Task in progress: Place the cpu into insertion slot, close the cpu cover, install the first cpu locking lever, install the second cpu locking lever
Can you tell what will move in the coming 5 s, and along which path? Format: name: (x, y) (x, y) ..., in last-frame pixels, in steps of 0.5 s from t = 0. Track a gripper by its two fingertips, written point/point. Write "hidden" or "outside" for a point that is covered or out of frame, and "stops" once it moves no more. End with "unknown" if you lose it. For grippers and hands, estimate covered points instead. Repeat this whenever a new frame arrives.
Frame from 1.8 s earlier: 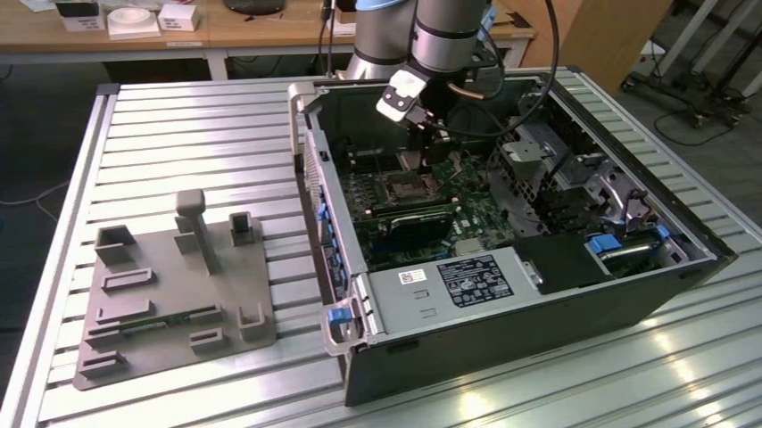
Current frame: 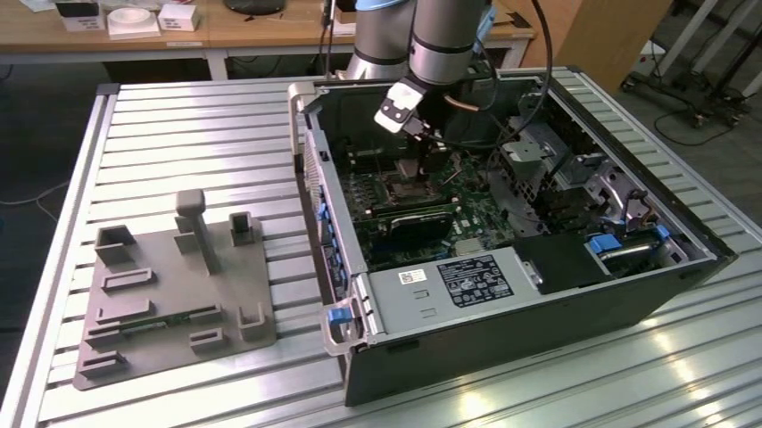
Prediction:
silver cpu chip: (411, 168) (409, 172) (409, 175) (408, 178) stops
gripper: (422, 181)/(413, 162) (421, 185)/(412, 166) (419, 188)/(411, 169) (418, 190)/(410, 171) (417, 192)/(409, 174) stops

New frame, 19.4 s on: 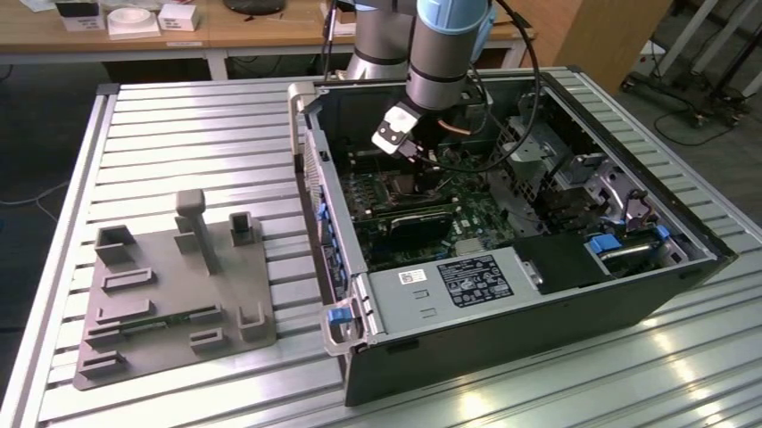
gripper: (417, 197)/(409, 176) (418, 196)/(409, 174) (419, 193)/(410, 172) (418, 189)/(411, 171) (416, 184)/(413, 176) stops

